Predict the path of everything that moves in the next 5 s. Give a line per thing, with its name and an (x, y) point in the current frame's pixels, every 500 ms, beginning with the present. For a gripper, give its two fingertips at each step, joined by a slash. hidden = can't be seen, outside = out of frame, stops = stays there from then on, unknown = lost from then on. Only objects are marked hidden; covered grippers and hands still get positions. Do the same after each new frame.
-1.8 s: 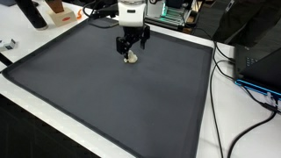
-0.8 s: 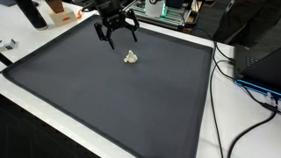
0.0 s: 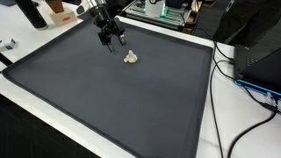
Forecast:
gripper: (114, 52)/(125, 46) (121, 53)/(128, 46) (123, 53)/(129, 46) (125, 52)/(129, 45) (124, 53)/(125, 47) (124, 52)/(125, 51) (122, 51)/(125, 54) (119, 52)/(125, 60) (117, 51)/(127, 62) (117, 51)/(130, 63) (116, 52)/(131, 65)

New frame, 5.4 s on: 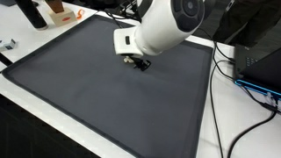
gripper: (119, 52)/(134, 66) (121, 51)/(134, 66) (124, 50)/(135, 66) (127, 49)/(138, 65) (128, 46)/(138, 63) (128, 43)/(138, 60) (128, 44)/(139, 61) (126, 46)/(139, 61) (126, 43)/(140, 57) (122, 33)/(137, 45) (121, 31)/(137, 41)

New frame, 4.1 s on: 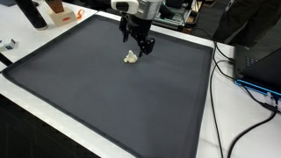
gripper: (125, 42)/(140, 56) (121, 32)/(137, 43) (121, 31)/(137, 41) (130, 40)/(140, 51) (131, 45)/(139, 57) (130, 50)/(138, 61) (131, 55)/(135, 61) (132, 57)/(134, 59) (132, 57)/(133, 59) (131, 56)/(135, 61) (129, 52)/(137, 63)

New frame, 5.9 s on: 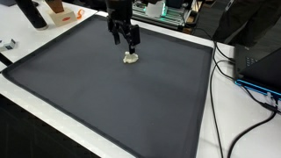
gripper: (118, 44)/(132, 53) (116, 41)/(127, 42) (118, 41)/(122, 37) (120, 40)/(121, 38) (124, 42)/(122, 43) (125, 44)/(119, 48) (127, 44)/(118, 51) (127, 45)/(117, 53) (126, 47)/(115, 55) (124, 47)/(114, 58) (122, 46)/(114, 59)

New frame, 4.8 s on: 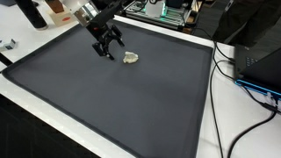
gripper: (123, 47)/(114, 59) (120, 44)/(115, 59) (118, 45)/(118, 61) (117, 44)/(120, 62) (118, 48)/(125, 66) (121, 48)/(131, 66) (127, 42)/(136, 60) (133, 42)/(142, 59) (136, 44)/(146, 59) (136, 45)/(146, 60) (134, 48)/(145, 62)

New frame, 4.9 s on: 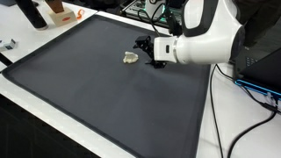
gripper: (134, 47)/(145, 62) (132, 49)/(145, 62) (130, 44)/(145, 57) (125, 38)/(142, 51) (120, 32)/(139, 43) (118, 27)/(137, 39) (116, 35)/(137, 43) (118, 45)/(139, 45) (120, 49)/(140, 46) (123, 53)/(141, 49) (124, 57)/(142, 53)

